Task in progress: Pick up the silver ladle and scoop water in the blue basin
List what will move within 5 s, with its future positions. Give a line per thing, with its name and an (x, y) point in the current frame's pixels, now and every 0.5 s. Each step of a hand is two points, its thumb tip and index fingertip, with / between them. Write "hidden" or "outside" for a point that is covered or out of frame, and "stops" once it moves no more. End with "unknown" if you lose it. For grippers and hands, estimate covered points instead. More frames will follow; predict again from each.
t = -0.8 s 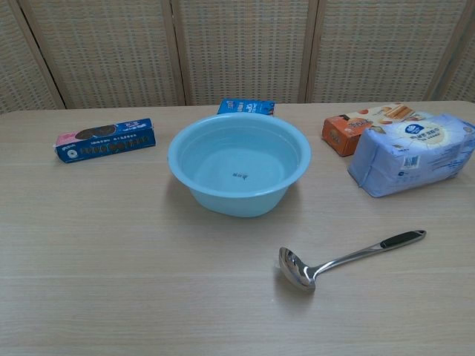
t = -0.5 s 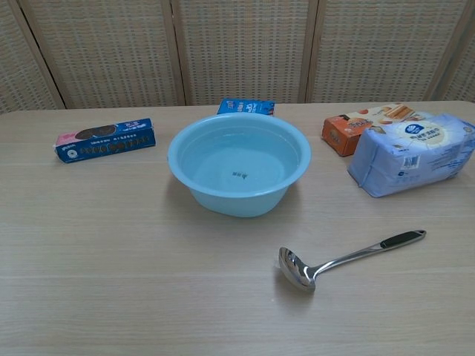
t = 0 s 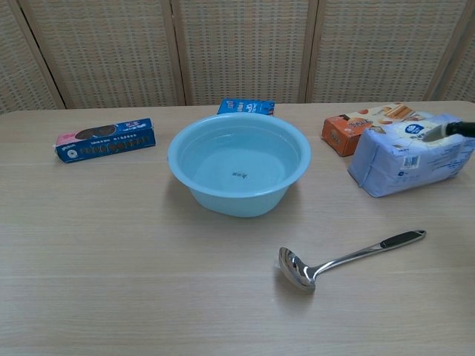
silver ladle: (341, 261) (341, 261) (341, 261) (341, 261) (342, 261) (344, 268) (354, 251) (359, 212) (340, 155) (309, 119) (287, 115)
five-fingered robot hand: (474, 174)/(425, 139) (431, 243)/(390, 208) (405, 247)/(379, 228) (395, 252)/(372, 238) (389, 251)/(374, 242) (392, 251)/(380, 245) (411, 233)/(398, 225) (425, 196)/(410, 188) (408, 139)/(394, 132) (366, 102)/(357, 96) (332, 97)/(326, 91)

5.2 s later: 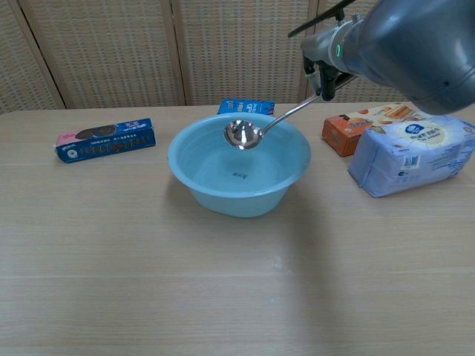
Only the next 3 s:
silver ladle: (281, 117) (273, 122) (283, 132) (277, 143) (267, 144) (273, 121) (291, 108)
five-fingered robot hand: (322, 98)/(317, 91) (309, 96)/(301, 90) (312, 106)/(305, 100) (308, 119)/(301, 113) (304, 129)/(298, 122) (312, 105)/(307, 98) (330, 89)/(324, 83)

